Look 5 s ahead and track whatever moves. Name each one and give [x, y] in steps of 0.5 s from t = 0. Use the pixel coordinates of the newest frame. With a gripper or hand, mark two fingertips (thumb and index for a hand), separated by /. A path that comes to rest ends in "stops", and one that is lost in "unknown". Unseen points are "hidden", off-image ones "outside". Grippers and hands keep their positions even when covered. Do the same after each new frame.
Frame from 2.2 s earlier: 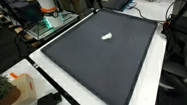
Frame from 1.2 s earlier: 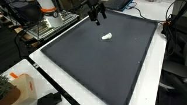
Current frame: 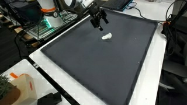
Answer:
gripper: [103, 30]/[108, 23] [103, 30]/[107, 23] [102, 32]/[105, 25] [104, 30]/[107, 23] [104, 27]/[108, 20] [103, 27]/[108, 20] [104, 28]/[109, 21] [105, 27]/[110, 21] [107, 27]/[111, 22] [107, 25]/[112, 20] [108, 24]/[113, 19]

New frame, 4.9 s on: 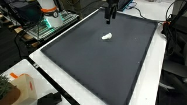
gripper: [109, 24]/[113, 19] [110, 26]/[115, 21] [112, 27]/[117, 22] [114, 29]/[119, 24] [116, 33]/[121, 27] [115, 34]/[120, 29] [112, 37]/[118, 32] [112, 34]/[118, 28] [113, 26]/[120, 20] [104, 23]/[111, 17] [95, 23]/[102, 17]

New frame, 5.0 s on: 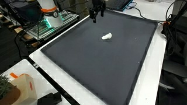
teal plastic scoop: hidden hidden hidden hidden hidden [86, 8] [89, 11] [91, 10] [93, 10] [95, 11] [98, 14]
gripper: [95, 23]/[102, 17] [95, 22]/[102, 16] [90, 13]/[97, 9] [84, 6]/[91, 2] [85, 6]/[91, 2] [87, 4]/outside [89, 4]/outside [92, 3]/outside [92, 2]/outside [92, 2]/outside [97, 3]/[100, 1]

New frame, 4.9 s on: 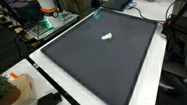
teal plastic scoop: [97, 14] [101, 15] [102, 19] [103, 24] [104, 28] [106, 30] [106, 31] [106, 31] [105, 28] [101, 18] [96, 5]
gripper: [96, 3]/[99, 1] [101, 2]/[103, 0] [101, 7]/[104, 5] [104, 15]/[105, 13] [105, 18]/[107, 15] [107, 21]/[109, 18] [108, 22]/[109, 19] [109, 24]/[111, 21] [108, 23]/[110, 20] [100, 9]/[102, 6] outside

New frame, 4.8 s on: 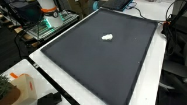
human hand: outside outside [91, 1]/[94, 6] [87, 1]/[89, 1] outside outside outside outside outside outside outside
gripper: outside outside outside outside [97, 10]/[102, 5] [94, 14]/[100, 9] [99, 18]/[106, 12] [98, 28]/[104, 21] [99, 29]/[105, 22] stops

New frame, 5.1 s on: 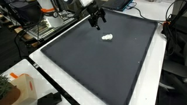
gripper: [100, 29]/[105, 22] [100, 30]/[105, 22] [99, 31]/[104, 24] [101, 29]/[105, 22] [107, 27]/[110, 20] [108, 27]/[113, 20] [107, 27]/[112, 21] [107, 24]/[112, 19] [109, 23]/[115, 17] [111, 23]/[117, 17] [112, 24]/[119, 19]

